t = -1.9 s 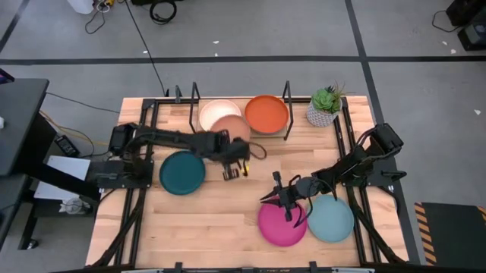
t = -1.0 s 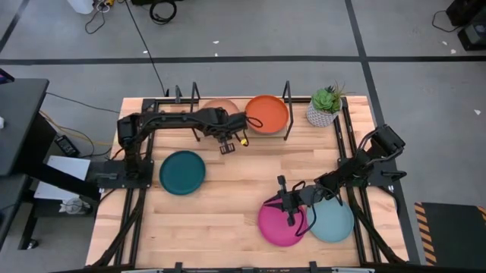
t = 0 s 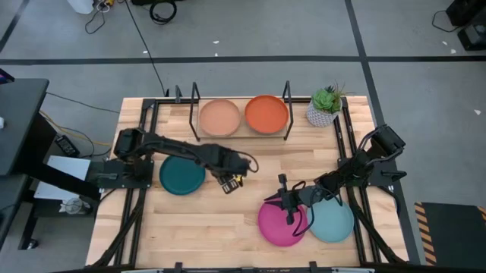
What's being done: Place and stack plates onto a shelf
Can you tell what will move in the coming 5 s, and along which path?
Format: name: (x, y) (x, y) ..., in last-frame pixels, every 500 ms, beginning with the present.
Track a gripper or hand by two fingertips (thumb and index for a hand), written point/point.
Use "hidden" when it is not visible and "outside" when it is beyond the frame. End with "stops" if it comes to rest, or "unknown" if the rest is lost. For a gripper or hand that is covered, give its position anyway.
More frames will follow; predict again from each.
dark teal plate: (182, 173) (182, 173) (181, 172) (199, 173) (228, 169) (252, 135) (259, 115) (262, 116) (266, 115) stops
robot's left gripper: (222, 171)/(225, 176) (201, 175)/(205, 179) (196, 181)/(199, 185) (197, 198)/(197, 199) (226, 196)/(226, 196) (248, 159)/(248, 159) (249, 134)/(249, 134) (244, 133)/(244, 133) (242, 124)/(242, 124) (248, 120)/(248, 121) (252, 115)/(249, 119)
robot's right gripper: (265, 202)/(264, 200) (264, 202)/(264, 201) (265, 202)/(264, 201) (265, 202)/(264, 201) (264, 202)/(264, 200) (265, 203)/(264, 201) (272, 197)/(272, 195) (272, 187)/(272, 186) (271, 177)/(271, 176) stops

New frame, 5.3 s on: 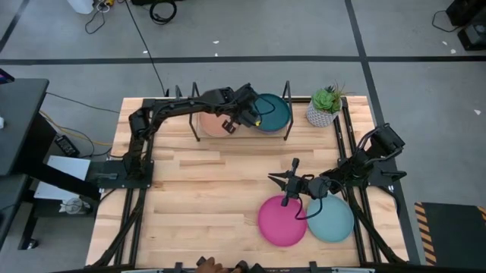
magenta plate: (283, 221) (283, 221) (283, 221) (283, 221) (283, 221) (283, 221) (283, 221) (282, 220) (277, 214) (272, 208) (266, 204)
hand on the left: (227, 270)/(212, 259) (229, 266)/(212, 256) (223, 269)/(206, 261) (216, 270)/(199, 265) outside outside outside outside outside outside outside
robot's left gripper: (248, 114)/(246, 117) (250, 113)/(249, 115) (248, 116)/(248, 117) (248, 124)/(248, 125) (238, 173)/(238, 174) (241, 193)/(241, 194) (260, 203)/(258, 207) (262, 221)/(258, 228) (263, 225)/(257, 231) (258, 230)/(258, 230) (247, 210)/(247, 210)
robot's right gripper: (268, 176)/(269, 174) (268, 177)/(268, 175) (268, 177)/(268, 175) (270, 176)/(270, 174) (270, 175)/(271, 173) (267, 184)/(268, 182) (269, 188)/(269, 186) (270, 188)/(270, 186) (270, 188)/(270, 186) (270, 191)/(271, 189) (279, 173)/(280, 171)

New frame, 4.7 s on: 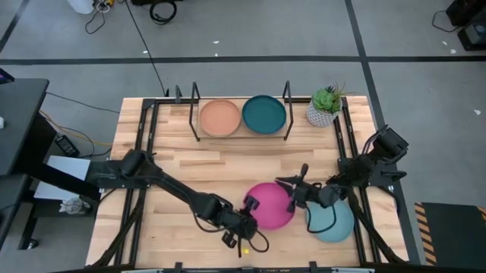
magenta plate: (270, 206) (264, 203) (259, 182) (258, 138) (260, 114) (267, 113) stops
robot's left gripper: (255, 224)/(255, 224) (251, 218)/(251, 218) (245, 205)/(245, 205) (249, 160)/(249, 160) (255, 136)/(255, 136) (258, 130)/(257, 131) (262, 126)/(261, 131) (253, 177)/(252, 182) (245, 193)/(244, 194) (240, 194)/(239, 196) (235, 200)/(234, 206)
robot's right gripper: (275, 182)/(275, 180) (285, 165)/(286, 163) (287, 165)/(288, 164) (275, 193)/(275, 191) (275, 195)/(275, 193) (275, 195)/(276, 193) (276, 195)/(276, 193) (276, 198)/(276, 196) (268, 210)/(268, 208) (296, 210)/(294, 204) (315, 206)/(312, 198)

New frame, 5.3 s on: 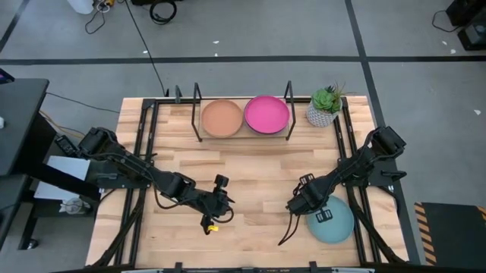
light blue plate: (330, 219) (308, 224) (278, 215) (271, 212) (269, 211) (269, 208) (263, 200) (243, 163) (229, 133) (223, 118) (223, 119)
robot's left gripper: (235, 202)/(233, 208) (236, 207)/(233, 213) (243, 204)/(239, 210) (254, 205)/(250, 209) (256, 210)/(254, 213) (255, 212)/(254, 213) (252, 207)/(251, 208) (235, 174)/(235, 176) (224, 137)/(224, 139) (220, 127)/(220, 129) (224, 130)/(224, 134)
robot's right gripper: (317, 203)/(316, 200) (305, 201)/(305, 201) (284, 196)/(284, 196) (280, 193)/(280, 193) (275, 193)/(275, 192) (273, 192)/(273, 190) (274, 171)/(274, 168) (280, 171)/(281, 167) (278, 177)/(278, 173) stops

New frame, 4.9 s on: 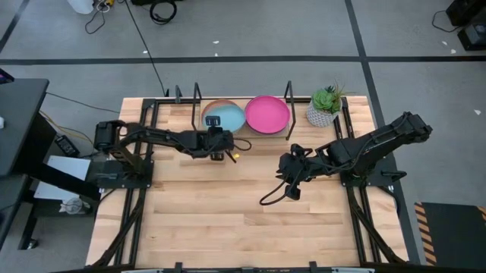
robot's left gripper: (222, 130)/(223, 133) (217, 127)/(218, 133) (227, 137)/(228, 144) (214, 147)/(215, 154) (200, 150)/(200, 157) (189, 149)/(189, 156) (181, 152)/(180, 160) (183, 156)/(182, 163) stops
robot's right gripper: (277, 177)/(278, 173) (277, 178)/(277, 174) (280, 177)/(280, 173) (286, 174)/(286, 170) (291, 164)/(291, 161) (294, 155)/(294, 152) (297, 152)/(297, 149) stops

